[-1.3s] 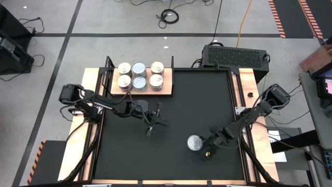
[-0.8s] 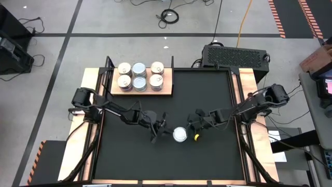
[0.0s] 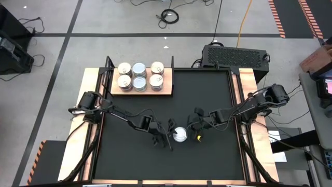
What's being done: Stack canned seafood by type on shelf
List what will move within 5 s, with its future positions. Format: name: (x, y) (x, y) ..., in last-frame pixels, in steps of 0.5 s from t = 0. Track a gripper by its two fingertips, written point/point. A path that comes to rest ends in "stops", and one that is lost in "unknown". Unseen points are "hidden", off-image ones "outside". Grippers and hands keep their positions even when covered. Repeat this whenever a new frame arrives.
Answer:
silver seafood can: (180, 135) (180, 132) (180, 130) (175, 120) (160, 103) (145, 89) (139, 82) stops
left gripper: (175, 141)/(181, 130) (177, 139)/(180, 127) (179, 137)/(180, 125) (177, 127)/(173, 115) (164, 109)/(156, 98) (150, 94)/(140, 84) (144, 87)/(135, 77) (144, 86)/(135, 77) (145, 88)/(134, 76) (145, 94)/(134, 80) (139, 99)/(133, 90)
right gripper: (179, 128)/(183, 141) (180, 126)/(185, 140) (182, 124)/(187, 139) (188, 122)/(192, 137) (190, 122)/(196, 136) (190, 122)/(196, 136) (189, 122)/(196, 136) (189, 122)/(196, 136) (189, 122)/(196, 136) (186, 122)/(189, 128) (184, 120)/(184, 121)

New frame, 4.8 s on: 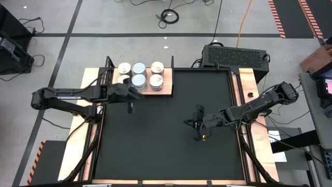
left gripper: (145, 97)/(134, 83) (131, 102)/(131, 101) (126, 99)/(126, 98) (126, 99)/(126, 98) (128, 105)/(128, 104) stops
right gripper: (183, 122)/(184, 123) (185, 117)/(185, 118) (194, 104)/(194, 105) (199, 103)/(199, 103) (201, 101)/(201, 102) (202, 103)/(202, 104) stops

